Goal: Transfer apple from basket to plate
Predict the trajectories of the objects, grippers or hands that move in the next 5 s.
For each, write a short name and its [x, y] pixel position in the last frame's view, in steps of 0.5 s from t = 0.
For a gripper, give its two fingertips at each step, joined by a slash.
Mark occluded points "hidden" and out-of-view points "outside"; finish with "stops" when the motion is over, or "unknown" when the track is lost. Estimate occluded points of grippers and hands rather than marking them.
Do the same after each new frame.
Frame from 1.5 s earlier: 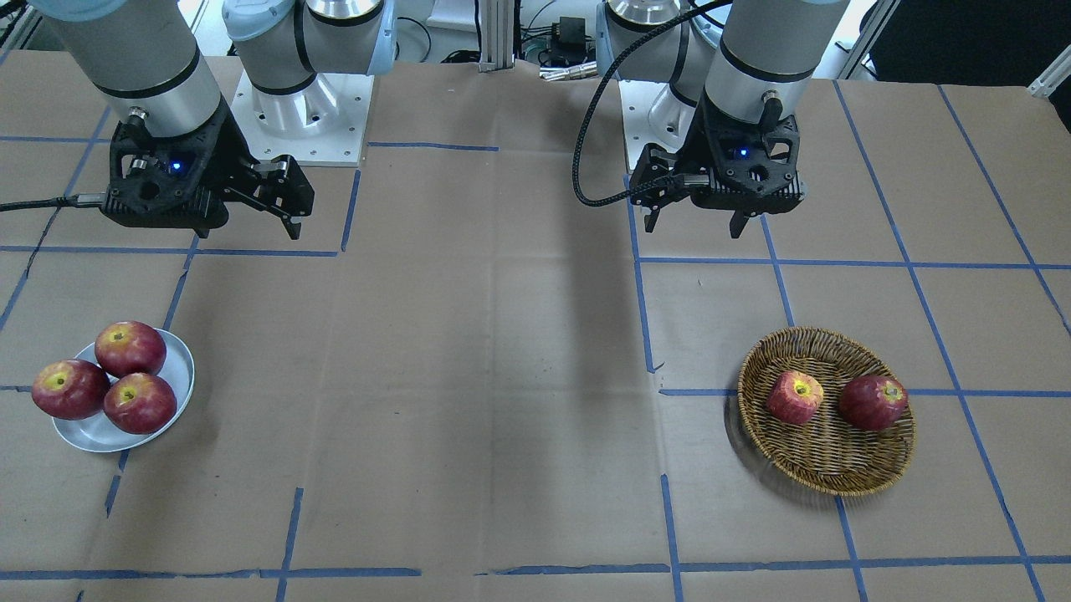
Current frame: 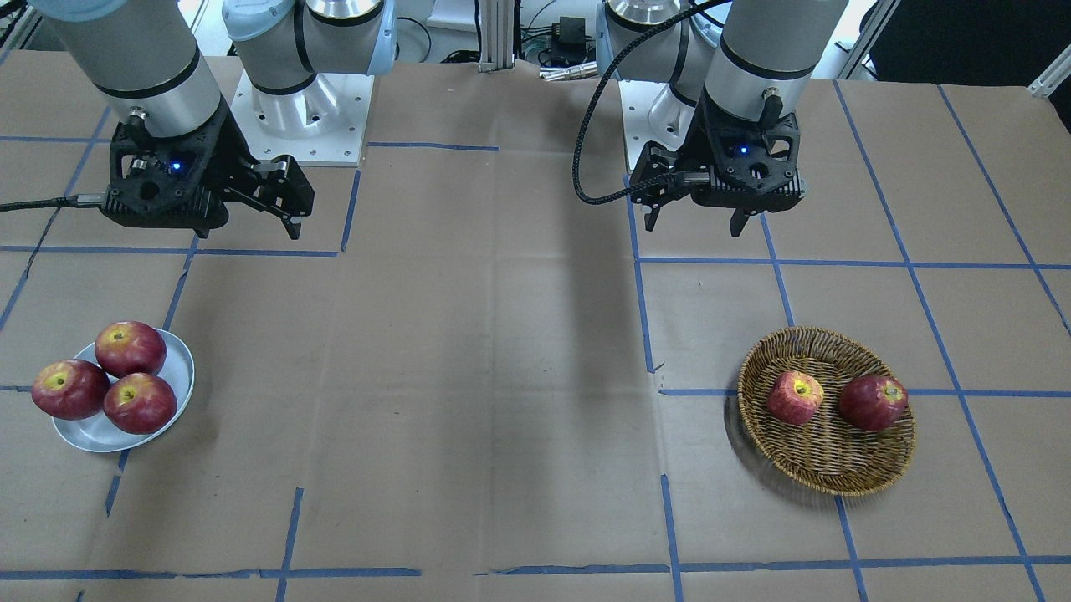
robot's left gripper: [728, 232]/[651, 226] [736, 238]/[659, 234] [758, 271]/[683, 270] [802, 316]/[735, 319] [836, 354]/[775, 361] [845, 390]/[787, 398] [834, 400]/[778, 408] [820, 401]/[766, 408] [815, 402]/[765, 408] [809, 404]/[774, 408] [790, 406]/[754, 410]

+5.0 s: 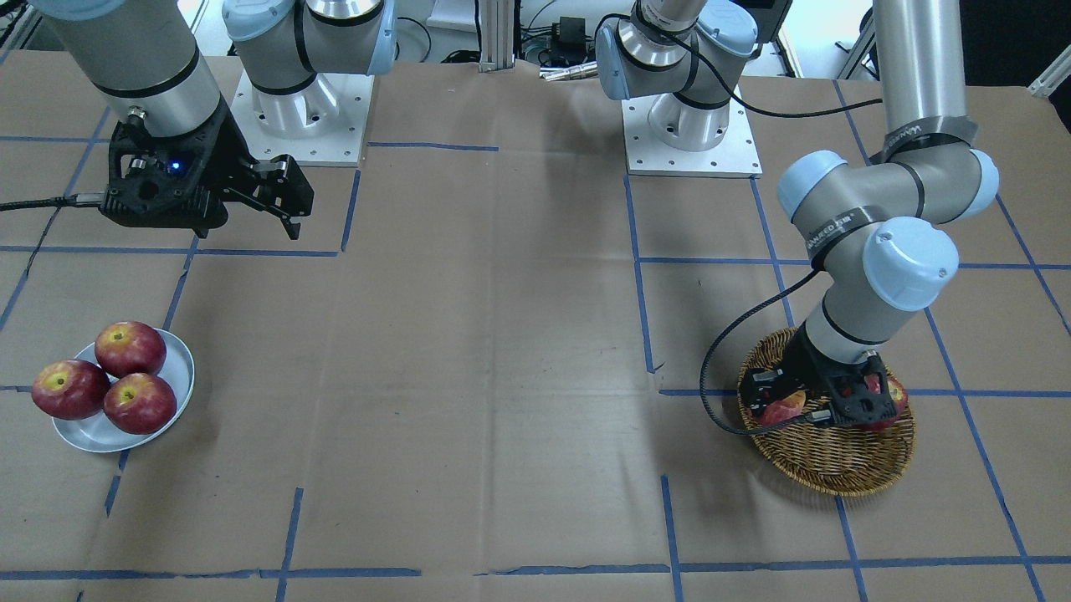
red-yellow apple: [782, 401] [687, 401] [593, 400] [499, 400] [487, 400] [484, 400] [484, 400] [484, 400] [484, 400] [484, 400] hidden
robot's left gripper: [786, 406]/[750, 411] [666, 405]/[627, 408] [548, 394]/[510, 394] [512, 402]/[474, 401] [506, 404]/[466, 403] [517, 399]/[456, 398] [541, 376]/[476, 374] [647, 275]/[574, 269] [726, 178]/[650, 167] stops
robot's right gripper: [293, 231]/[211, 230] [293, 231]/[211, 230] [293, 231]/[211, 230] [293, 231]/[211, 230] [293, 231]/[211, 230] [293, 231]/[211, 230] [293, 231]/[211, 230] [293, 231]/[211, 230] [331, 246]/[250, 242] [443, 294]/[367, 288] [506, 359]/[437, 352]

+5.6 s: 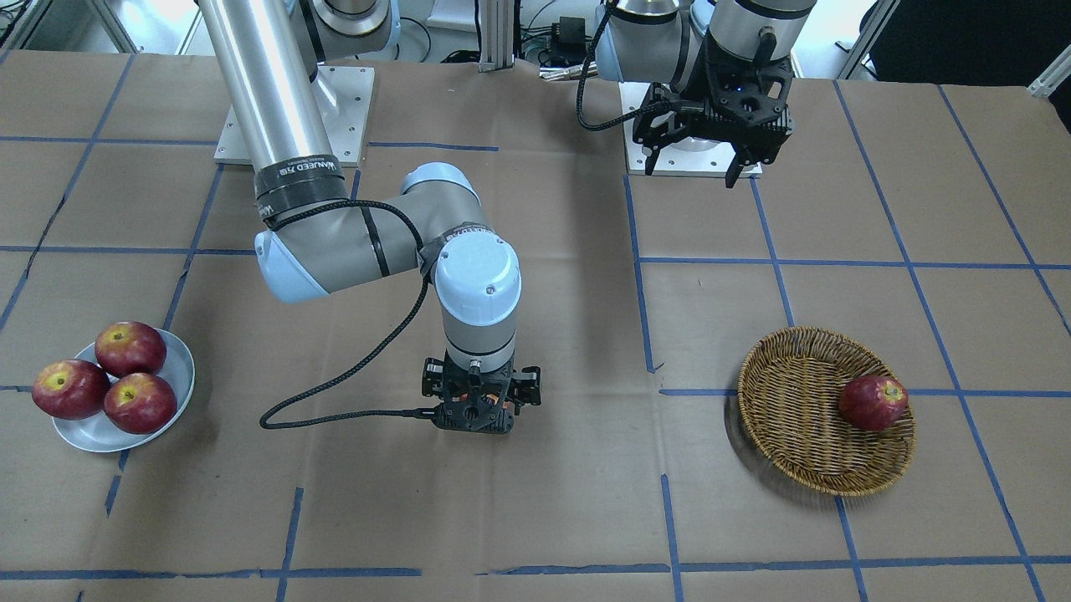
red-yellow apple: hidden [484, 400] hidden hidden [383, 391] [298, 383] [193, 373] [89, 362] [73, 365] [82, 366] [87, 362]
robot's right gripper: [512, 404]/[451, 398] [509, 400]/[449, 395] [503, 400]/[461, 396] [500, 402]/[463, 399] [432, 388]/[390, 383] [231, 370]/[185, 370] [110, 345]/[65, 351] [97, 363]/[53, 368] [107, 369]/[64, 375] [117, 365]/[50, 374] [101, 358]/[24, 368]

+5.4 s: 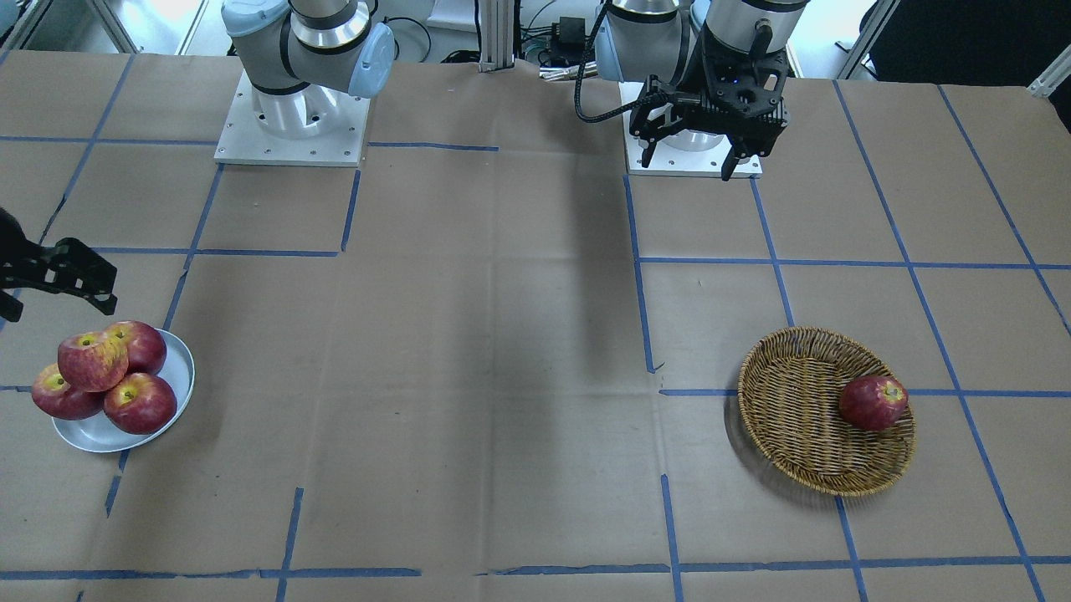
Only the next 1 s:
robot's right gripper: [107, 311]/[21, 318] [205, 252]/[117, 252] [273, 233]/[189, 232]

